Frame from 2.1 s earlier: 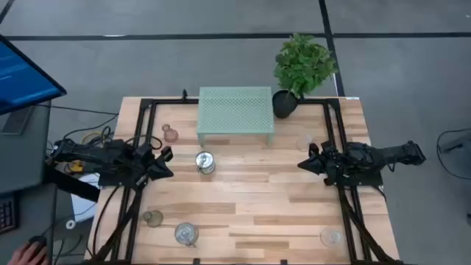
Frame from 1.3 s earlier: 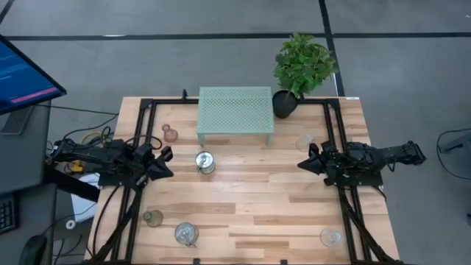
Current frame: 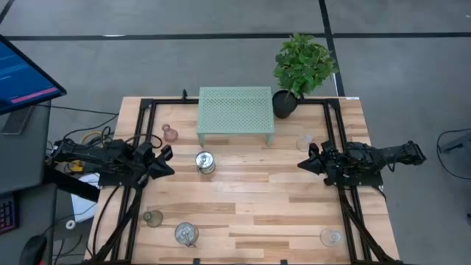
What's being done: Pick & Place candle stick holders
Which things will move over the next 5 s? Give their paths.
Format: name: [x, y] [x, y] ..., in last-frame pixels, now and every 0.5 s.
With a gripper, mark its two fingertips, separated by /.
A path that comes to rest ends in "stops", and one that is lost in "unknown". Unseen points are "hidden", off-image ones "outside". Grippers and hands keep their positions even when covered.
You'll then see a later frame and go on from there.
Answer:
silver metal tin candle holder: [205, 163] [205, 163] [205, 163] [205, 163] [205, 163] [205, 163] [205, 163] [205, 163] [205, 162] [205, 161] [222, 145]
left gripper: [175, 173]/[174, 171] [173, 149]/[172, 147] [189, 157]/[189, 155] [204, 165]/[205, 162] [207, 157]/[211, 151] [197, 164]/[205, 154] [197, 163]/[206, 152] [197, 163]/[206, 152] [198, 162]/[205, 153] [199, 161]/[205, 153] [215, 145]/[219, 137]
right gripper: [297, 166]/[298, 164] [296, 160]/[297, 158] [296, 159]/[296, 156] [296, 157]/[296, 154] [297, 156]/[296, 151] stops

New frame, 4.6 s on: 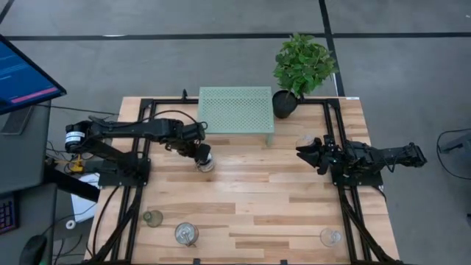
silver metal tin candle holder: [205, 160] [226, 141] [235, 125] [240, 111] [246, 96] [245, 96] [245, 96] [245, 96] [252, 95] [255, 93] [256, 93]
left gripper: [199, 161]/[205, 153] [219, 140]/[223, 133] [227, 124]/[230, 117] [233, 109]/[235, 102] [238, 94]/[240, 88] [233, 98]/[236, 90] [227, 101]/[231, 92] [236, 106]/[238, 101] [247, 105]/[248, 101] [237, 96]/[238, 93] [219, 92]/[220, 88]
right gripper: [297, 155]/[296, 148] [297, 155]/[296, 148] [297, 155]/[296, 148] [297, 155]/[296, 148] [297, 155]/[296, 148] [297, 154]/[296, 147] [297, 153]/[296, 147] [297, 152]/[296, 146] [297, 152]/[296, 146] [298, 150]/[297, 144] [306, 145]/[304, 138]

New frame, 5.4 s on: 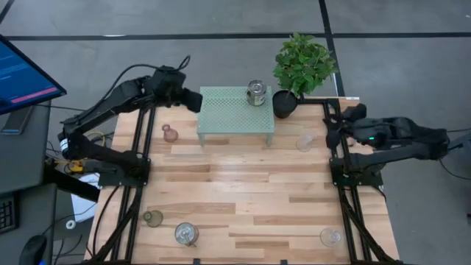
clear glass candle holder: [305, 143] [305, 143] hidden hidden hidden hidden hidden hidden [260, 136] [244, 124] [242, 119]
left gripper: [197, 103]/[199, 99] [198, 113]/[199, 110] [197, 112]/[199, 109] [196, 111]/[198, 108] stops
right gripper: [327, 135]/[324, 121] [312, 146]/[308, 136] [310, 145]/[307, 136] [309, 143]/[306, 136] [307, 143]/[304, 137] [304, 148]/[301, 142] [300, 153]/[297, 147] [285, 148]/[282, 142] [262, 136]/[260, 130] [246, 122]/[244, 117] [243, 116]/[241, 111]

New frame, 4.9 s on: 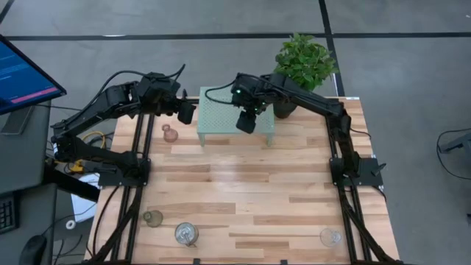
clear glass candle holder: [242, 120] [239, 116] [238, 116] [238, 116] [238, 116] [238, 116] [238, 116] [239, 114] [238, 109] [236, 101] [233, 93]
left gripper: [194, 110]/[196, 107] [194, 110]/[196, 107] [194, 110]/[196, 107] [203, 117]/[205, 115] [229, 124]/[230, 122] [233, 121]/[234, 119] [238, 118]/[238, 116] [242, 123]/[243, 121] [242, 119]/[242, 117] [237, 109]/[238, 107] [233, 99]/[233, 97]
right gripper: [244, 118]/[241, 112] [241, 111]/[238, 105] [240, 113]/[235, 104] [276, 99]/[270, 89] [336, 93]/[335, 88] [333, 103]/[332, 98] [330, 113]/[328, 108] stops

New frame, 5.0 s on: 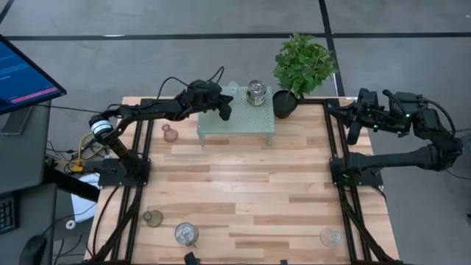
pink glass candle holder: [170, 134] [170, 134] [170, 134] [170, 134] [170, 134] [170, 134] [170, 134] [171, 134] [173, 133] [174, 132] [172, 124]
left gripper: [233, 99]/[233, 97] [213, 112]/[215, 108] [193, 125]/[197, 118] [180, 128]/[186, 120] [169, 128]/[177, 120] [164, 130]/[174, 123] [164, 130]/[172, 124] [165, 130]/[172, 125] [167, 129]/[174, 125] [169, 129]/[175, 124] [167, 121]/[173, 116]
right gripper: [330, 113]/[328, 108] [328, 113]/[327, 108] [327, 113]/[326, 108] [321, 115]/[322, 108] [317, 117]/[320, 110] [317, 119]/[319, 112] stops

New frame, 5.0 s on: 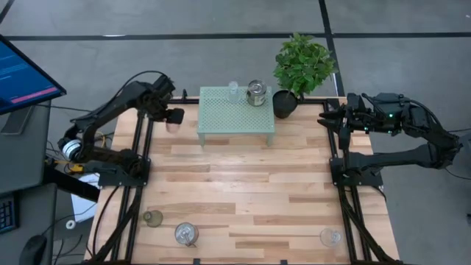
pink glass candle holder: [172, 124] [181, 105] [201, 96] [206, 95] [208, 95] [209, 96] [211, 96] stops
left gripper: [167, 121]/[173, 116] [176, 102]/[180, 97] [196, 93]/[200, 88] [203, 92]/[206, 87] [204, 93]/[208, 87] [206, 92]/[210, 87] [208, 93]/[212, 87] [208, 92]/[214, 86] [208, 90]/[215, 83] [200, 81]/[206, 72] [194, 125]/[199, 116]
right gripper: [317, 121]/[319, 115] [317, 121]/[319, 115] [317, 122]/[319, 115] [317, 122]/[319, 116] [317, 122]/[319, 116] [317, 122]/[319, 116] [317, 122]/[319, 116] [317, 122]/[319, 116] [316, 125]/[318, 117] [313, 138]/[315, 127] [311, 161]/[314, 149]

